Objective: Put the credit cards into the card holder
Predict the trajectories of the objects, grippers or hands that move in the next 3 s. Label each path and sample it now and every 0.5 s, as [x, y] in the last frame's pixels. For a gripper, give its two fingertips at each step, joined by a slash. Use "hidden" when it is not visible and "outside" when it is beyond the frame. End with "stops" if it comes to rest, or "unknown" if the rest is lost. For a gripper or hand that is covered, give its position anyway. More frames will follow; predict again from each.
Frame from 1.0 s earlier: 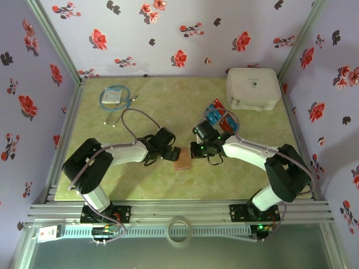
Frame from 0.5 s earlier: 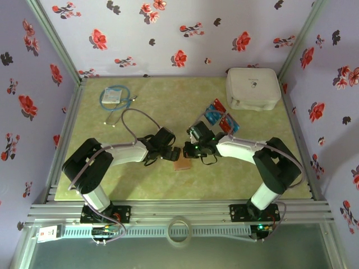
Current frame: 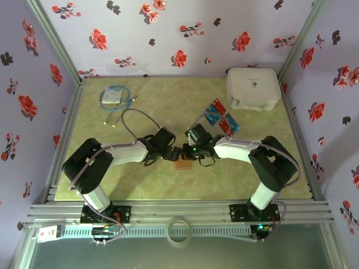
robot's left gripper: [158, 148]/[176, 152] [158, 148]/[175, 152] [157, 148]/[175, 152] [139, 124]/[159, 124] [104, 125]/[126, 123] [95, 133]/[116, 131] [100, 128]/[120, 127]
robot's right gripper: [183, 156]/[183, 156] [183, 157]/[183, 157] [181, 158]/[181, 158] [172, 137]/[188, 137] [223, 118]/[243, 121] [249, 129]/[269, 136] [240, 126]/[260, 129]

